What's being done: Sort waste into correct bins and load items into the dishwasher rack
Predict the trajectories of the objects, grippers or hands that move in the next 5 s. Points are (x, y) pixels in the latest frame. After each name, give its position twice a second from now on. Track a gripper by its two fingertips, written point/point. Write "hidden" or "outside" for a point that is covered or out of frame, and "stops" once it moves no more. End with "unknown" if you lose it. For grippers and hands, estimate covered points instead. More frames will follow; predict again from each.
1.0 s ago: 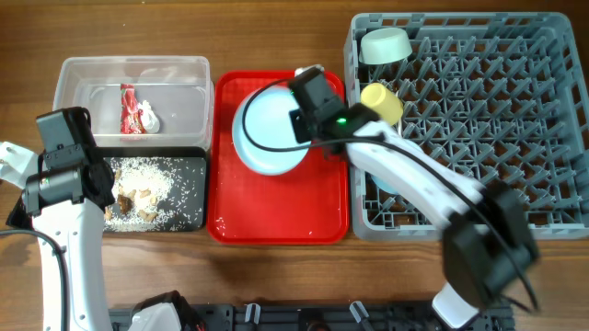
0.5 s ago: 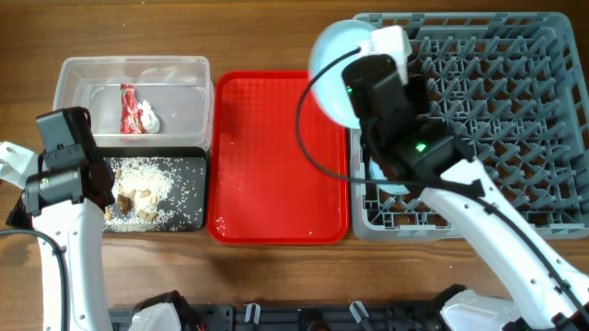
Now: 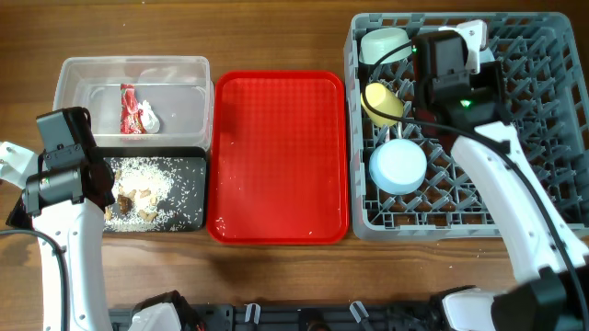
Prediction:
light blue plate: (457, 89) (442, 96) (435, 97) stops
robot's right gripper: (493, 77)/(493, 76) (455, 85)/(482, 78) (420, 75)/(475, 67) (391, 75)/(447, 66) (399, 83)/(456, 73) (517, 158)/outside (454, 168)/(519, 158) (426, 162)/(475, 156) (401, 175)/(449, 165) stops

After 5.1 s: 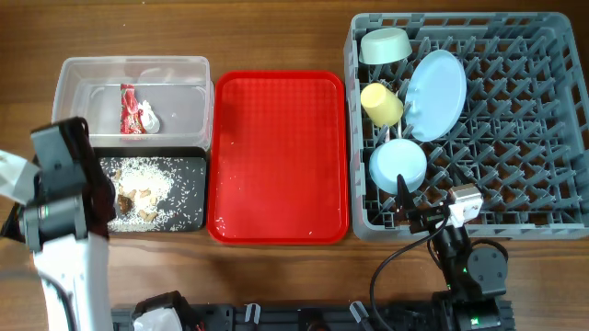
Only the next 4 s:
robot's left gripper: (6, 224)/(33, 169) (4, 231)/(33, 170) (51, 250)/(85, 199) (76, 203)/(101, 163) (122, 177)/(150, 155) (140, 183)/(180, 169) (149, 176)/(198, 175) stops

